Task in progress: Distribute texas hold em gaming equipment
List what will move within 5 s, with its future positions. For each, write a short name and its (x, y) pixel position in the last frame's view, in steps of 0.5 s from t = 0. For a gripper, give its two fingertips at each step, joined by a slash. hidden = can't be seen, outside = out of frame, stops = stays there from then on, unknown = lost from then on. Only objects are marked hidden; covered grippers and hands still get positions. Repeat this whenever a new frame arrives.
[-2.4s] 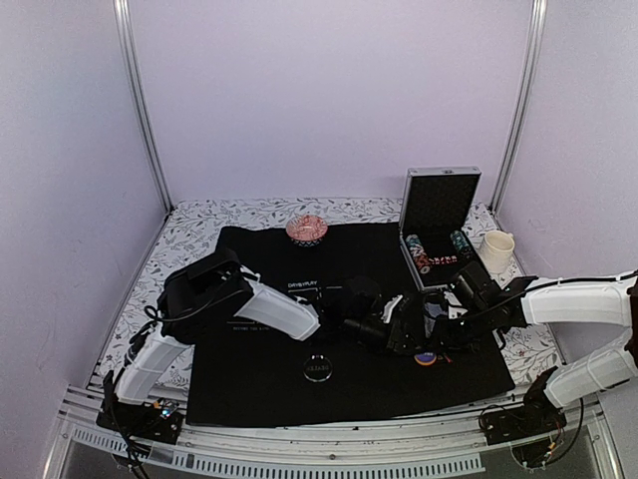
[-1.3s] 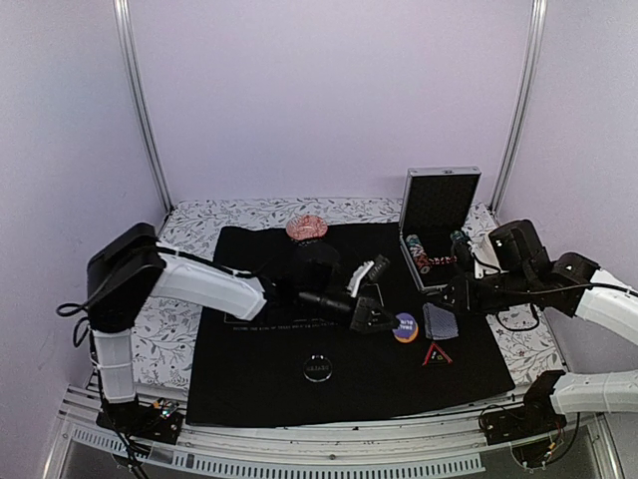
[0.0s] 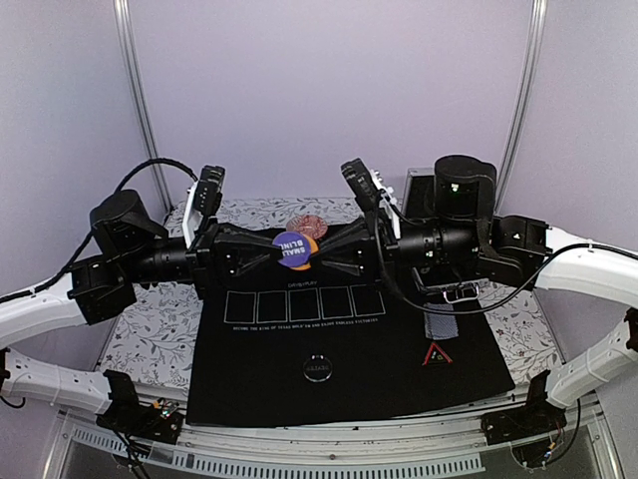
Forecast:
purple small blind button: (291, 249) (296, 266) (297, 272) (292, 303) (296, 315) (292, 326) (304, 379) stops
orange big blind button: (300, 252) (305, 268) (306, 274) (298, 306) (303, 316) (305, 311) (320, 303) (348, 290) (361, 300) stops
left gripper: (280, 253)/(280, 249) (285, 269)/(285, 264) (287, 276)/(287, 271) (283, 306)/(283, 302) (289, 317)/(289, 312) (283, 314)/(284, 306) (277, 323)/(285, 311) (282, 366)/(297, 352) (292, 395)/(312, 379) (289, 391)/(309, 376) (284, 390)/(307, 375)
right gripper: (310, 253)/(310, 259) (314, 270)/(314, 276) (315, 276)/(315, 282) (306, 306)/(306, 311) (311, 316)/(311, 321) (313, 313)/(313, 318) (328, 305)/(328, 310) (354, 293)/(355, 298) (367, 302)/(368, 307) stops

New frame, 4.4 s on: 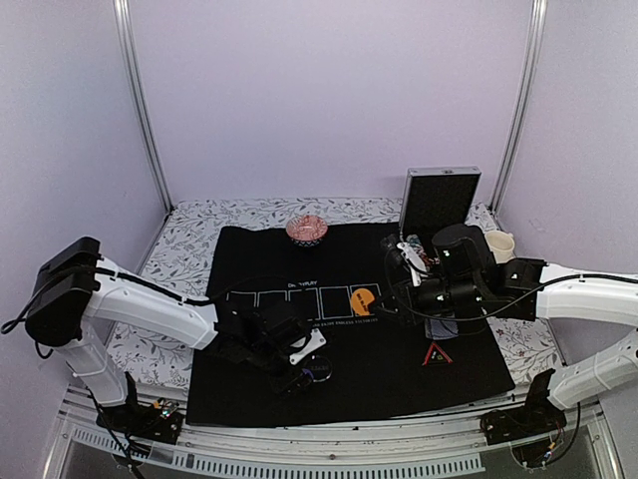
purple small blind button: (303, 377) (301, 377) hidden hidden (265, 314) (255, 299) (253, 296) (254, 296) (253, 296) (251, 298) hidden
orange big blind button: (363, 301) (365, 301) (369, 299) (386, 278) (400, 251) (380, 238) (360, 235) (342, 237) (342, 239) (355, 242) (362, 251)
left gripper: (290, 391)/(310, 376) (286, 390)/(308, 375) (281, 390)/(304, 375) (271, 361)/(290, 347) (258, 324)/(272, 313) (249, 309)/(262, 298) (247, 306)/(261, 295) (248, 306)/(262, 296) (247, 306)/(261, 296) (246, 308)/(260, 298) (221, 304)/(234, 294)
right gripper: (369, 304)/(370, 309) (370, 304)/(371, 309) (374, 302)/(375, 307) (390, 280)/(392, 285) (403, 253)/(405, 258) (382, 239)/(384, 244) (362, 236)/(364, 240) (344, 237)/(346, 241) (344, 239)/(346, 243) (357, 242)/(359, 246) (365, 252)/(367, 256)

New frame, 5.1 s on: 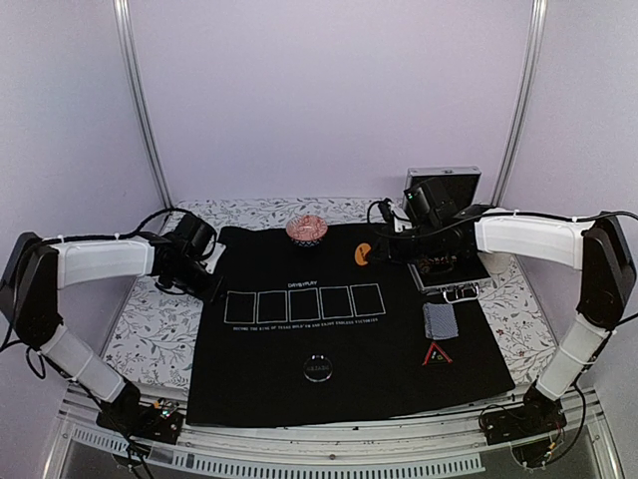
orange big blind button: (363, 254) (363, 254) (354, 253) (345, 252) (345, 255) (345, 249) (347, 255) stops
left gripper: (211, 302)/(224, 292) (204, 310)/(215, 301) (210, 298)/(221, 288) (215, 286)/(226, 275) (220, 282)/(231, 271) (221, 283)/(233, 272) (221, 283)/(233, 272) (221, 283)/(233, 272) (221, 251)/(229, 238) (217, 244)/(229, 228) (216, 247)/(231, 231)
right gripper: (366, 255)/(368, 259) (366, 255)/(368, 259) (356, 254)/(358, 258) (347, 252)/(349, 256) (346, 255)/(348, 259) (346, 249)/(348, 253) (351, 236)/(358, 245) (379, 212)/(388, 229) (436, 250)/(441, 270) (438, 252)/(447, 265) (428, 245)/(441, 251)

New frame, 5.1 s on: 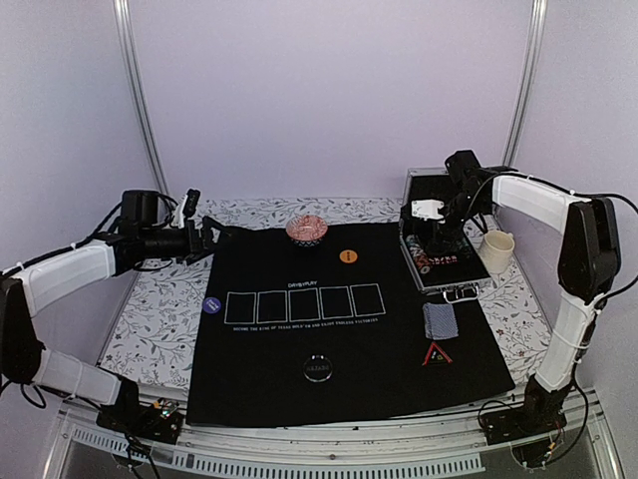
left gripper: (217, 249)/(232, 234) (225, 253)/(237, 241) (233, 257)/(242, 248) (237, 260)/(246, 253) stops
right gripper: (428, 245)/(441, 251) (441, 251)/(452, 255) (455, 256)/(464, 259) (461, 258)/(469, 261) (460, 259)/(469, 262) (460, 260)/(469, 262) (462, 262)/(471, 264) stops

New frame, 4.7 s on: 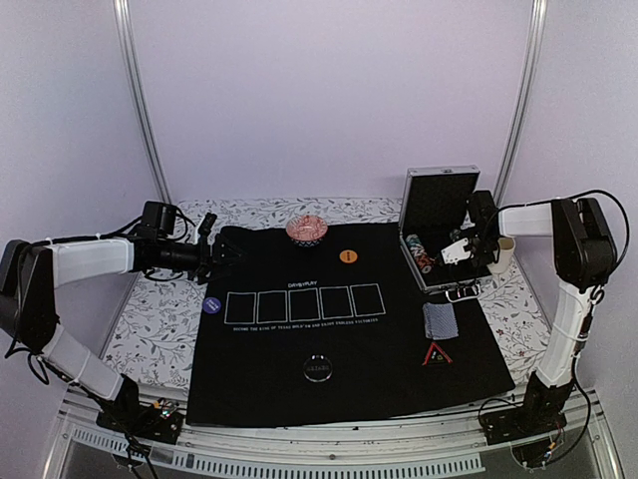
right gripper: (466, 265)/(474, 267) (465, 264)/(473, 266) (464, 263)/(472, 265) (464, 262)/(472, 264) (464, 264)/(472, 266) (466, 265)/(474, 267) (466, 265)/(474, 267) (465, 264)/(471, 266) (458, 258)/(465, 260) (445, 240)/(452, 242) (432, 221)/(439, 224)

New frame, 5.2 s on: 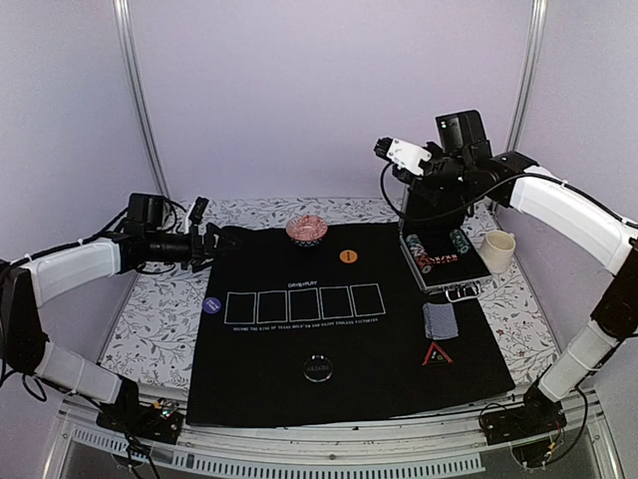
black and white poker chip: hidden (370, 253) (361, 295) (331, 330) (312, 336) (307, 330) (305, 327) (303, 326) (309, 285) (314, 241) hidden
left gripper: (232, 250)/(242, 242) (240, 249)/(247, 241) (277, 284)/(287, 276) (281, 349)/(308, 334) (283, 357)/(311, 338) (287, 346)/(310, 329) (294, 336)/(309, 325) (296, 333)/(308, 323) (303, 292)/(313, 283) (313, 254)/(323, 245) (320, 267)/(332, 256)
right gripper: (421, 205)/(428, 208) (371, 250)/(374, 257) (362, 292)/(365, 299) (332, 326)/(335, 333) (314, 333)/(317, 339) (310, 326)/(313, 333) (308, 321)/(312, 331) (310, 310)/(317, 325) (343, 282)/(343, 297) (378, 260)/(372, 273) (384, 272)/(380, 286)

